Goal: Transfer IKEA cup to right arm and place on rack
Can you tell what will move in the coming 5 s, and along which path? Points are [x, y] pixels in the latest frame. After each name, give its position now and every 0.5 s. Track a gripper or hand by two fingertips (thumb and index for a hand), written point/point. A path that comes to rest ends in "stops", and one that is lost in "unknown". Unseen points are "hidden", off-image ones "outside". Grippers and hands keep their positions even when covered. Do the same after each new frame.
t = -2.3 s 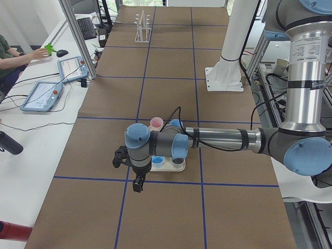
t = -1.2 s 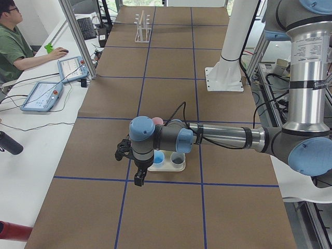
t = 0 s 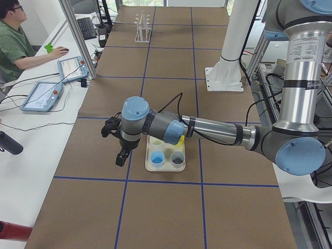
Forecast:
light blue cup: [158, 159] [158, 159] [158, 159] [158, 159] [158, 159] [158, 159] [158, 159] [151, 157] [143, 154] [135, 151] [133, 119]
hand on the left: outside outside outside outside [84, 22]/[89, 21] [84, 22]/[89, 21] [84, 22]/[89, 21] [65, 18]/[67, 15] [44, 13]/[44, 9] [23, 9]/[21, 3] [23, 12]/[20, 6]
robot's left gripper: [122, 164]/[131, 148] [126, 160]/[136, 145] [143, 166]/[151, 150] [150, 170]/[157, 155] [152, 172]/[158, 158] [153, 171]/[158, 159] [155, 168]/[157, 162] [155, 165]/[157, 163] [151, 161]/[151, 161] [133, 154]/[133, 153] [133, 123]/[133, 123]
robot's right gripper: outside [159, 2]/outside [163, 10]/[161, 7] [166, 17]/[164, 13] [167, 17]/[165, 14] [167, 17]/[165, 14] [167, 18]/[165, 14] [167, 18]/[164, 14] [164, 18]/[162, 14] [157, 20]/[153, 16] [151, 24]/[145, 21]

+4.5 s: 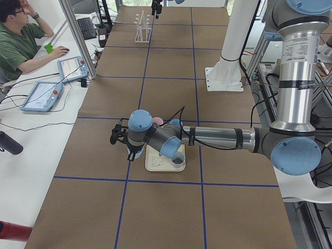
light blue cup: [135, 151] [133, 120] hidden hidden hidden hidden hidden hidden hidden hidden hidden
hand on the left: [23, 9]/[21, 3] [23, 12]/[20, 6] [23, 12]/[20, 7] [23, 13]/[20, 7] [23, 13]/[20, 7] [14, 15]/[10, 11] [6, 18]/[2, 13] outside outside outside outside
robot's left gripper: [133, 154]/[133, 154] [133, 124]/[133, 123] [140, 95]/[140, 94] [146, 78]/[146, 77] [149, 65]/[149, 65] [154, 49]/[154, 49] [161, 46]/[161, 46] stops
robot's right gripper: [157, 20]/[153, 16] [151, 24]/[145, 21] [149, 31]/[142, 26] [154, 39]/[145, 35] [162, 48]/[152, 44] [166, 52]/[155, 48] [166, 53]/[156, 48] [167, 52]/[156, 47] stops

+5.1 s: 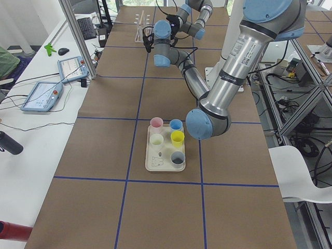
light blue cup: hidden hidden hidden hidden hidden [148, 31] [146, 23] [144, 13] [143, 6] [138, 4] [133, 3]
robot's left gripper: [162, 48]/[162, 47] [162, 47]/[162, 47] [162, 47]/[162, 47] [162, 49]/[161, 43] [161, 57]/[158, 42] [152, 82]/[151, 68] [140, 113]/[142, 99] [133, 141]/[139, 126] [132, 146]/[139, 131] stops
robot's right gripper: [166, 50]/[156, 45] [165, 50]/[156, 45] [164, 49]/[156, 45] [164, 50]/[156, 45] [161, 50]/[154, 45] [153, 41]/[147, 36] [150, 30]/[144, 23] [149, 16]/[143, 10] [147, 4]/outside outside [134, 1]/outside

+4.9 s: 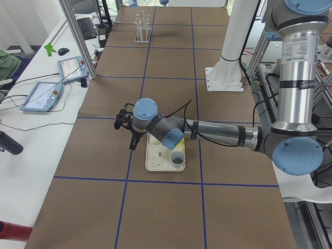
light blue cup: [133, 3] [134, 5] [135, 8] [135, 10] [136, 12] [137, 15] [137, 19] stops
robot's right gripper: [135, 0]/outside [134, 3]/[128, 1] [136, 6]/[130, 5] [138, 8]/[132, 7] [138, 10]/[132, 9] [138, 12]/[132, 11] [138, 13]/[131, 12] [139, 12]/[130, 11] [135, 9]/[126, 7] [138, 9]/[129, 3] [144, 7]/[135, 0]

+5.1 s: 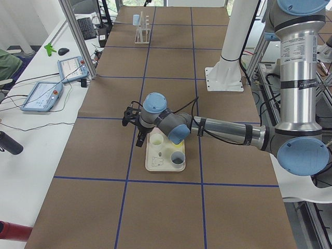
robot's left gripper: [138, 144]/[143, 128] [146, 148]/[151, 134] [150, 148]/[155, 135] [153, 148]/[156, 138] [154, 149]/[156, 142] [156, 147]/[157, 144] [156, 145]/[156, 145] [145, 136]/[145, 135] [139, 109]/[139, 109] [143, 85]/[143, 85] [146, 70]/[146, 70]
robot's right gripper: [144, 7]/[137, 1] [152, 18]/[145, 14] [156, 24]/[149, 20] [157, 27]/[150, 23] [157, 28]/[150, 23] [157, 28]/[150, 23] [157, 28]/[150, 24] [156, 31]/[148, 26] [154, 38]/[145, 33] [156, 42]/[146, 37] [164, 47]/[153, 43]

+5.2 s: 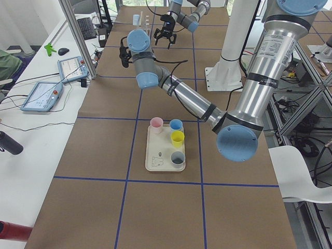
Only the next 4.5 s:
robot's left gripper: [147, 64]/[147, 64] [155, 55]/[155, 54] [161, 50]/[161, 49] [163, 49]/[163, 48] [164, 49]/[164, 49] [165, 50]/[165, 49] [165, 50]/[165, 49] [165, 49]/[165, 48] [163, 54]/[162, 42] [153, 74]/[152, 59]
robot's right gripper: [168, 49]/[156, 46] [171, 52]/[159, 47] [171, 53]/[160, 48] [172, 52]/[160, 47] [172, 52]/[159, 47] [172, 51]/[160, 46] [171, 51]/[160, 46] [169, 51]/[160, 47] [166, 52]/[157, 48] [157, 45]/[149, 40]

